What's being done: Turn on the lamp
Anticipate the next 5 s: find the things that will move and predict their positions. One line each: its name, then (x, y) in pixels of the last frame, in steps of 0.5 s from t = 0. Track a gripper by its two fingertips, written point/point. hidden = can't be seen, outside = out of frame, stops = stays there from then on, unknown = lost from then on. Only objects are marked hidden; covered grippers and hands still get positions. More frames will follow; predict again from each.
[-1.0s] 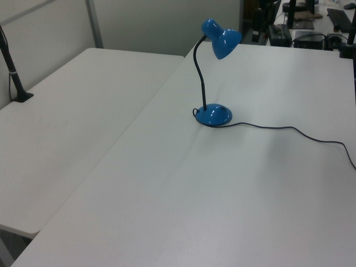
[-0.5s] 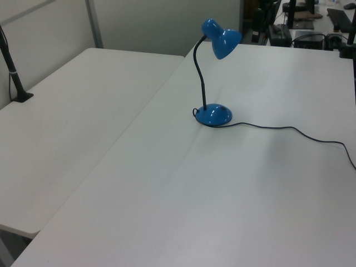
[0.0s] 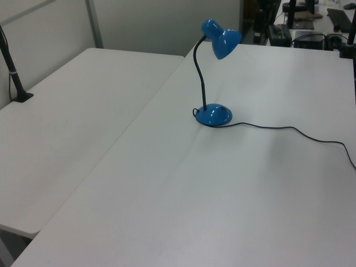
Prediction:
gripper: (263, 33)/(257, 43) (270, 47)/(276, 58) (265, 73)/(266, 77) (248, 92)/(248, 92) (233, 101)/(233, 101) (228, 102)/(228, 102) (224, 103)/(224, 103) (222, 105)/(222, 105) (220, 106)/(220, 106) (223, 107)/(222, 108) (245, 95)/(240, 107)

